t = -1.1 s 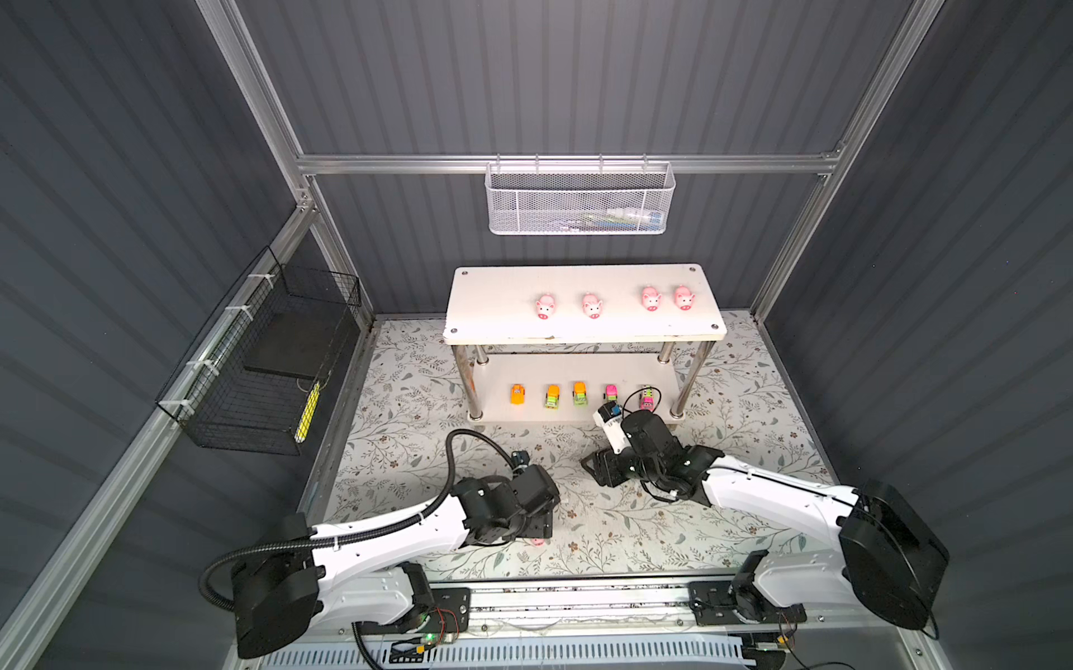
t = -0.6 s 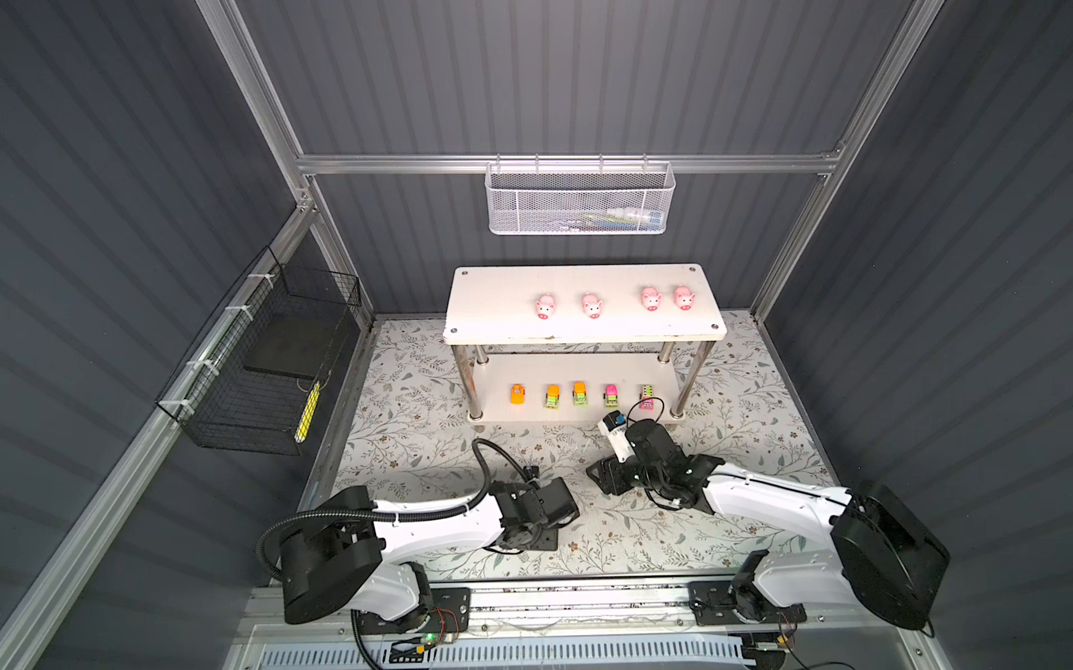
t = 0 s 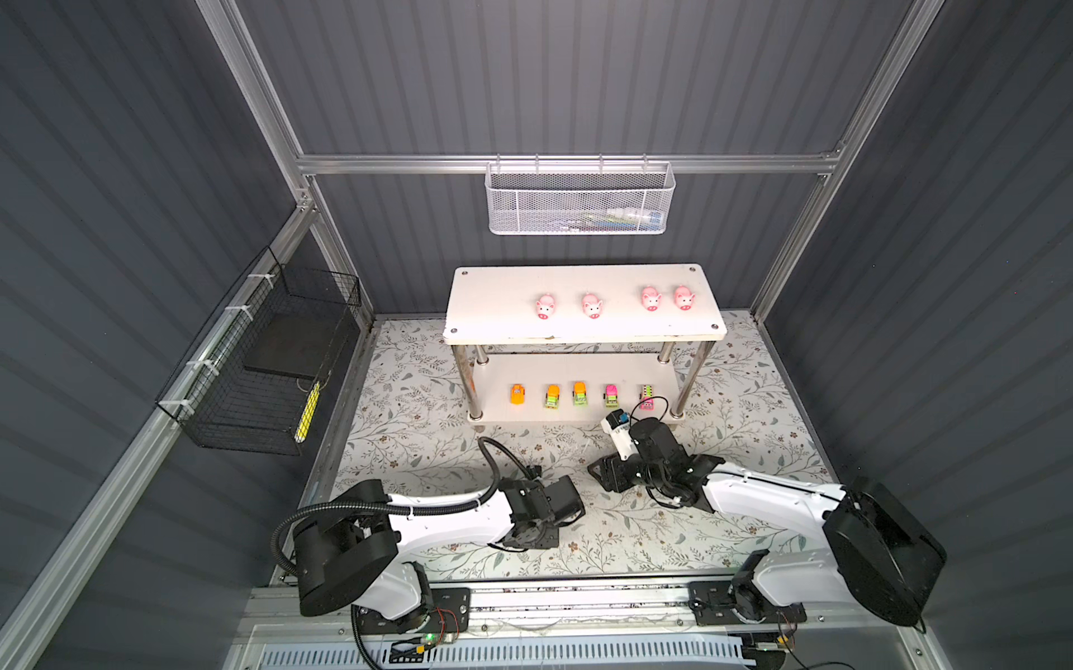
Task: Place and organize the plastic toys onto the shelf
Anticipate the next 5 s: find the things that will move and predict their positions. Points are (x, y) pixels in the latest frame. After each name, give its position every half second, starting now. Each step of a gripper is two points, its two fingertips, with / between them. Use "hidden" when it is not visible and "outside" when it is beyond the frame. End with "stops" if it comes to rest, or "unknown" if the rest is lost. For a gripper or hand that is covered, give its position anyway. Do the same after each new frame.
robot's left gripper: (532, 535)/(544, 535) (541, 483)/(554, 484) (497, 364)/(513, 365) (489, 317)/(504, 318) (488, 305)/(502, 306) (488, 302)/(503, 304) (485, 302)/(505, 304) (475, 291)/(509, 293) (421, 305)/(466, 305) (404, 402)/(444, 393) (383, 411)/(421, 395)
robot's right gripper: (589, 470)/(607, 461) (588, 471)/(606, 463) (583, 473)/(601, 464) (584, 468)/(601, 457) (586, 468)/(604, 457) (586, 468)/(604, 457) (586, 469)/(604, 458) (585, 468)/(604, 458) (607, 447)/(628, 439) (693, 421)/(715, 430) (722, 412)/(743, 426)

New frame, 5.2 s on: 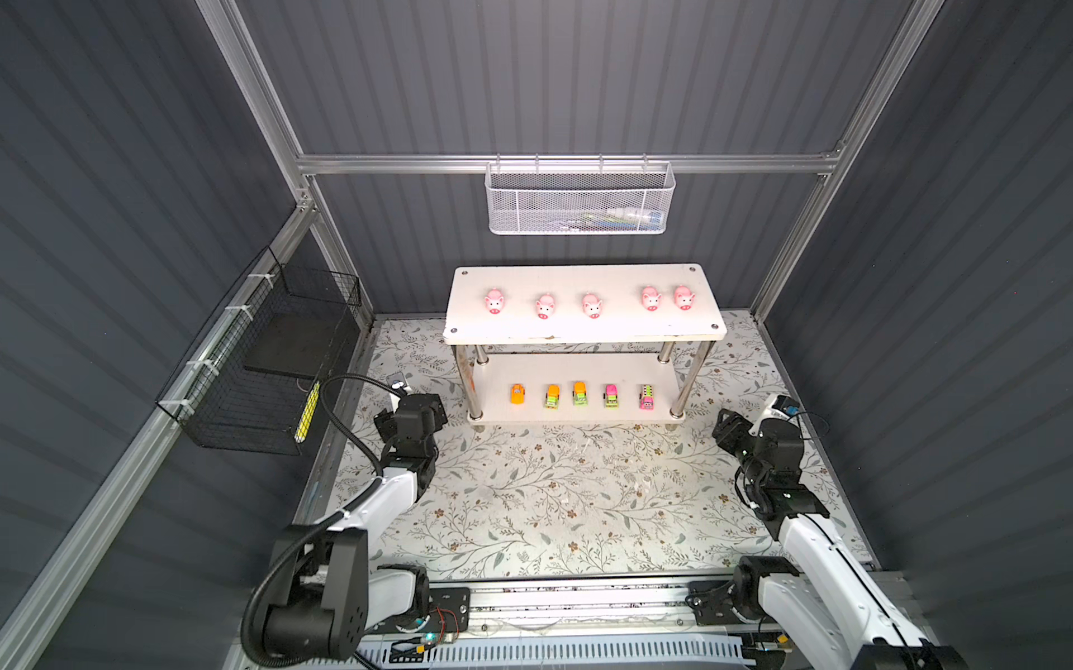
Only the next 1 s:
robot's right gripper: (722, 411)/(743, 425) (720, 410)/(744, 423) (725, 390)/(754, 399)

